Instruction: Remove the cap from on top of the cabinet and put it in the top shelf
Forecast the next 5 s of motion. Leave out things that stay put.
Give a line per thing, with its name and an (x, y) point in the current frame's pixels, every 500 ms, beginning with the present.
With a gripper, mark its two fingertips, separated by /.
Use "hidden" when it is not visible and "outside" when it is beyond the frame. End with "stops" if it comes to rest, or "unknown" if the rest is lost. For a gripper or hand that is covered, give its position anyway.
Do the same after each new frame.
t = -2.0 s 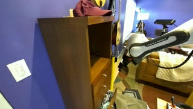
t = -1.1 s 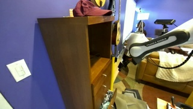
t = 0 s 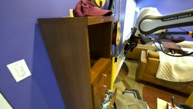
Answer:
gripper: (131, 52)/(125, 54) (134, 47)/(128, 49) (134, 44)/(128, 46) (137, 36)/(131, 36) (139, 32)/(133, 32) (140, 31)/(134, 31) (144, 22)/(138, 19) (133, 18)/(127, 9) (127, 17)/(122, 7) (123, 15)/(118, 3) (119, 16)/(113, 3)

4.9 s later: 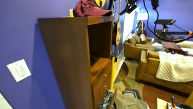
maroon baseball cap: (90, 9) (88, 9) (86, 9) (85, 8) (89, 4) (95, 1) (102, 0) (111, 0) (123, 2) (129, 18) (134, 34)
gripper: (120, 15)/(114, 2) (114, 15)/(109, 1) (108, 13)/(105, 5) (105, 8)/(105, 7) outside outside outside outside outside outside (155, 16)/(155, 14)

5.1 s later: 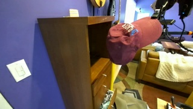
maroon baseball cap: (133, 39) (119, 48) (111, 53) (109, 53) (106, 52) (99, 49) (95, 50) (92, 52) (90, 54) (90, 57) (91, 60)
gripper: (152, 21)/(152, 20) (138, 34)/(138, 33) (128, 43)/(128, 43) (127, 44)/(127, 43) (122, 44)/(122, 43) (114, 43)/(114, 42) (110, 45)/(110, 44) (106, 50)/(106, 49) (104, 52)/(104, 52) (102, 53)/(102, 52) (102, 58)/(100, 54)

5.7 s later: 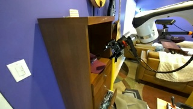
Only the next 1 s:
gripper: (109, 59)/(103, 51) (116, 59)/(110, 53) (128, 51)/(123, 48)

